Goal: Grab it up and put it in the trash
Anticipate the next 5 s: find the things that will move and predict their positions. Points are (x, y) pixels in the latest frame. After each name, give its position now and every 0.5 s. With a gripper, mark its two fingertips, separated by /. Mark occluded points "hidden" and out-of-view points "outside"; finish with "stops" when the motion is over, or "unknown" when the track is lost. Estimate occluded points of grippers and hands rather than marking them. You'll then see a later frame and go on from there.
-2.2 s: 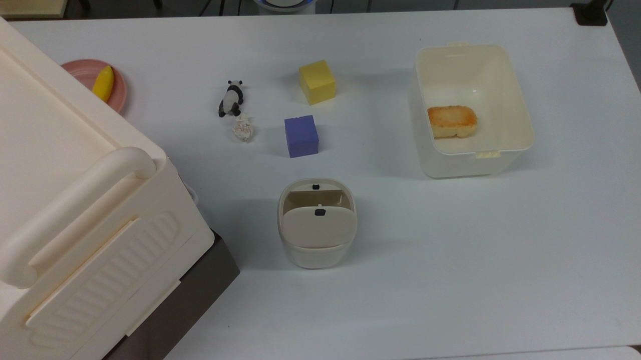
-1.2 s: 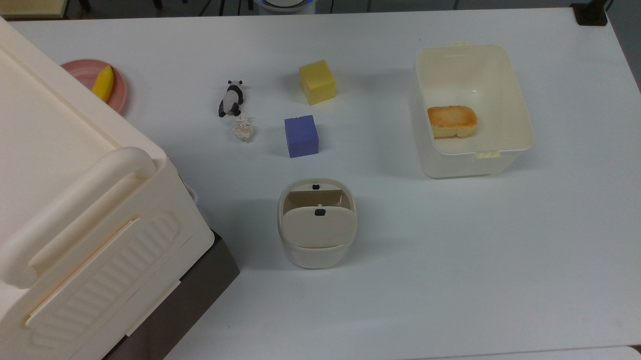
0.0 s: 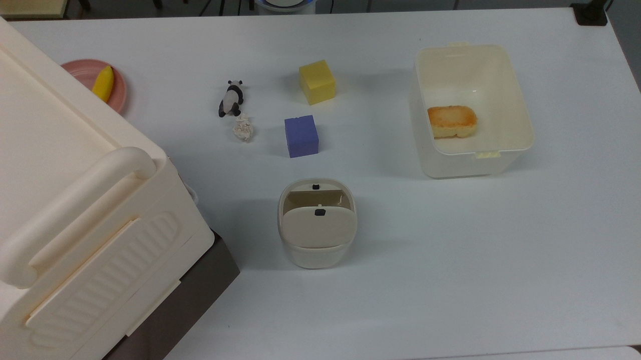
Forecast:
gripper: outside/(250, 6) outside/(250, 6) (193, 1)/(252, 7) (193, 2)/(253, 8) (196, 47)/(250, 52) (200, 85)/(248, 92) (200, 94)/(245, 101) (203, 78)/(249, 85) (209, 79)/(253, 83) (216, 124)/(258, 122) (221, 127)/(262, 121)

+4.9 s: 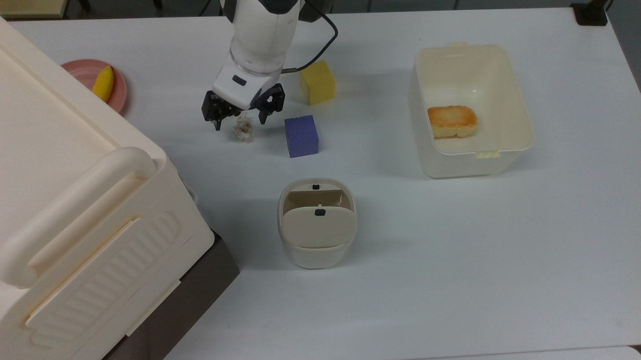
crumpled white paper ball: (242, 129) (242, 129) (242, 129) (235, 132) (234, 124) (243, 124) (260, 155) (283, 183) (309, 191) hidden hidden
gripper: (217, 127)/(259, 122) (233, 125)/(271, 118) (230, 124)/(253, 120) (236, 122)/(237, 122) (227, 112)/(228, 112) (242, 103)/(243, 102) (260, 145)/(261, 145) (279, 171)/(280, 170) (315, 186)/(316, 186) (301, 195)/(333, 180) (282, 179)/(328, 161)

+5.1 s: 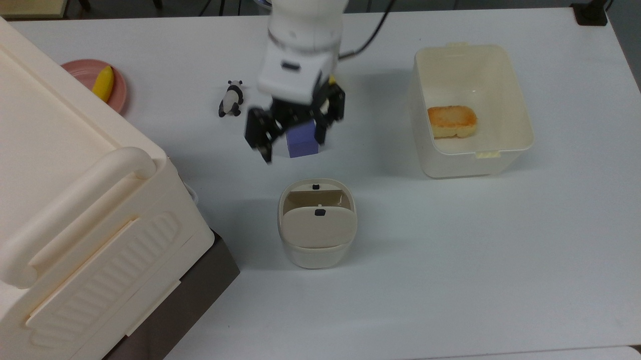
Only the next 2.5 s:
gripper: (271, 161)/(319, 144) (224, 37)/(281, 40) outside outside outside/(275, 4) outside/(293, 6)

